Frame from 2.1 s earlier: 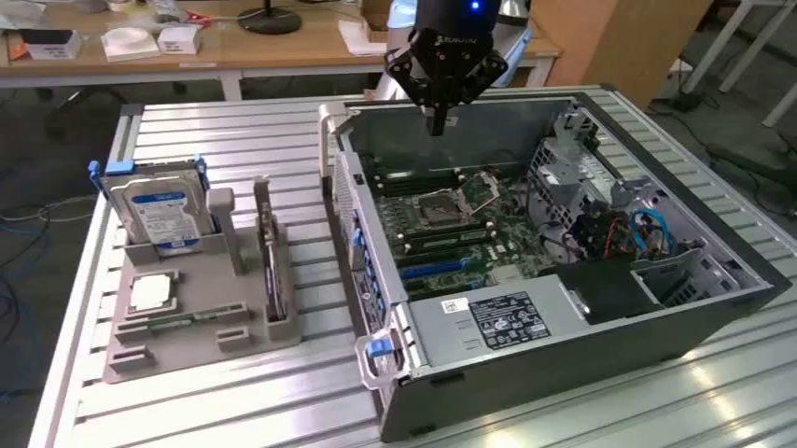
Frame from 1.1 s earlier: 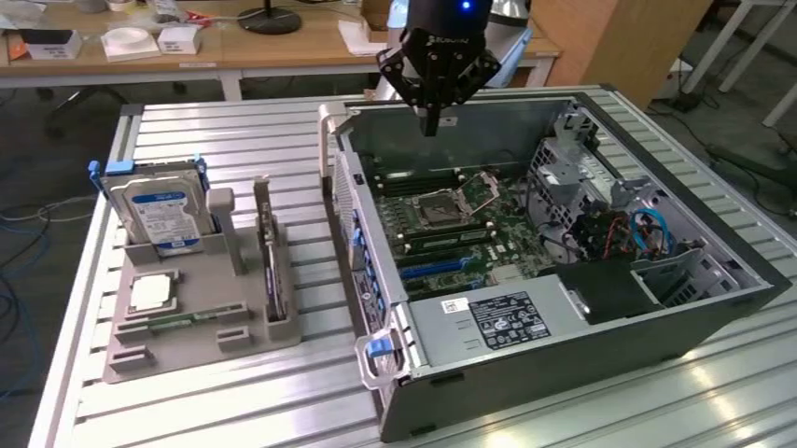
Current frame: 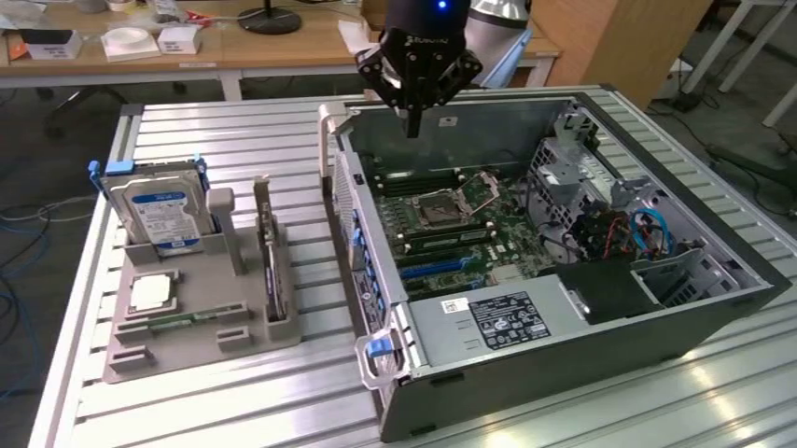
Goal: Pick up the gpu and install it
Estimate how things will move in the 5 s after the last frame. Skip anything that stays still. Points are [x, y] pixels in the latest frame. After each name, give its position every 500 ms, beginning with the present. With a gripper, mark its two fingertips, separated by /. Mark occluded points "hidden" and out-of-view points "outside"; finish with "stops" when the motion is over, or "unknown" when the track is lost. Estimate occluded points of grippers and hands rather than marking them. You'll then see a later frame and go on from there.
gripper: [409, 136]/[409, 136] [401, 137]/[401, 137] [394, 138]/[394, 138] [387, 139]/[387, 139] [379, 139]/[379, 139] [370, 140]/[369, 140] [360, 141]/[360, 141] [351, 142]/[351, 142] [342, 143]/[342, 143] [332, 144]/[332, 144] [324, 145]/[324, 145]

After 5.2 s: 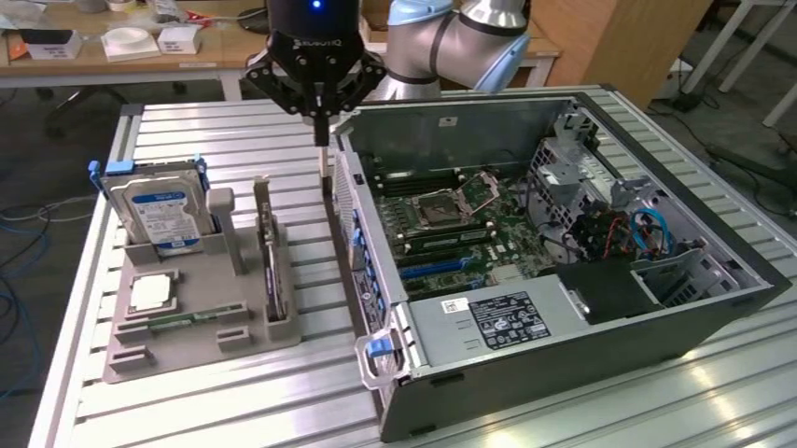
gripper: [322, 145]/[321, 145] [313, 146]/[313, 146] [304, 148]/[304, 148] [296, 149]/[296, 149] [290, 150]/[289, 150] [282, 151]/[282, 151] [275, 152]/[275, 152] [267, 153]/[267, 153] [258, 154]/[257, 154] [249, 155]/[249, 155] [248, 155]/[247, 155]

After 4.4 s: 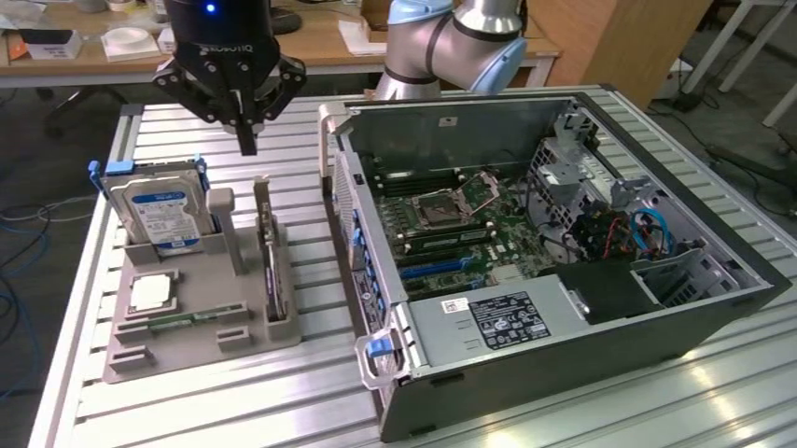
gripper: [250, 155]/[250, 155] [248, 155]/[247, 155] [248, 155]/[247, 155] [248, 155]/[247, 155] [252, 155]/[243, 156] [263, 154]/[232, 156] [269, 153]/[225, 157] [268, 153]/[224, 157] [268, 154]/[224, 159] stops

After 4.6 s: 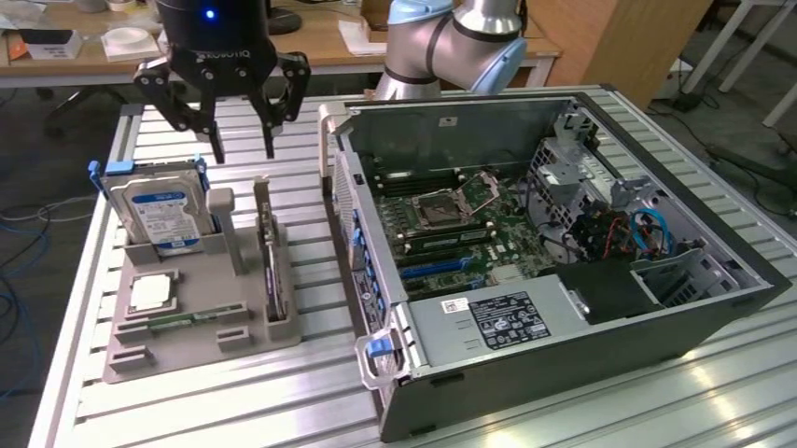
gripper: [268, 158]/[224, 163] [269, 161]/[224, 166] [269, 165]/[225, 170] [270, 172]/[226, 177] [271, 177]/[226, 183] [272, 183]/[227, 188] [273, 187]/[228, 193] [273, 191]/[229, 197] [274, 195]/[230, 201] [274, 200]/[231, 206] [275, 204]/[232, 210]

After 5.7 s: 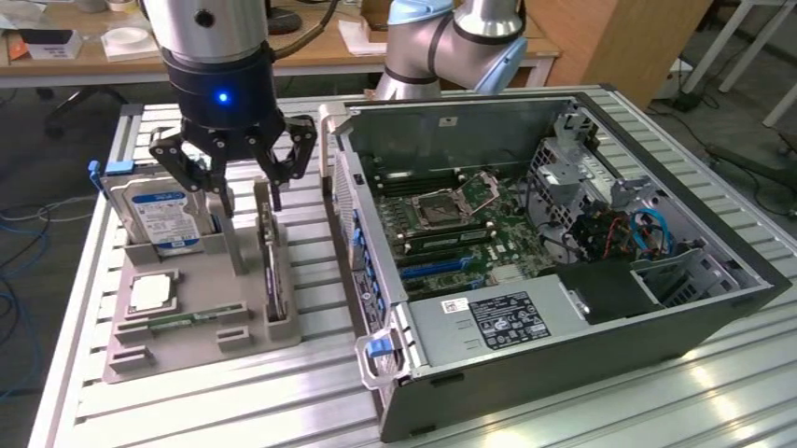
gripper: [276, 210]/[233, 216] [276, 214]/[234, 220] [277, 218]/[235, 224] [277, 221]/[236, 227] [278, 225]/[236, 231] [279, 228]/[237, 235] [279, 232]/[238, 238] [279, 236]/[239, 242] [280, 239]/[239, 245] stops

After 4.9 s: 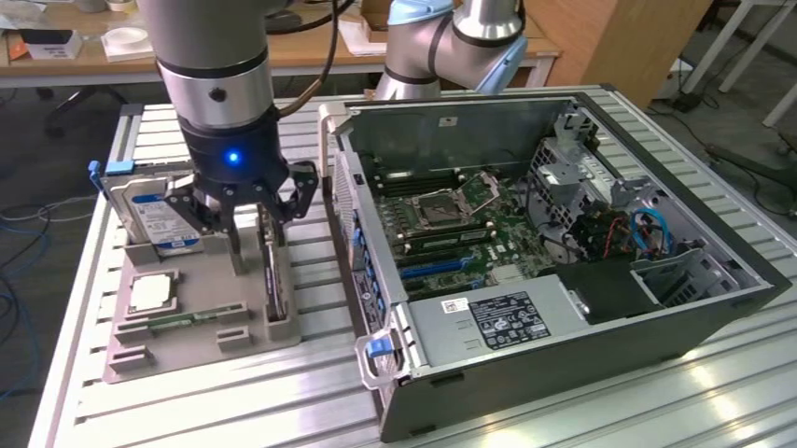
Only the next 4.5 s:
gripper: [280, 244]/[240, 251] [280, 247]/[240, 253] [281, 250]/[241, 256] [281, 253]/[242, 260] [281, 255]/[242, 262] [283, 257]/[245, 263] [285, 258]/[247, 265] [286, 260]/[248, 267] [286, 263]/[249, 270] [287, 267]/[250, 273]

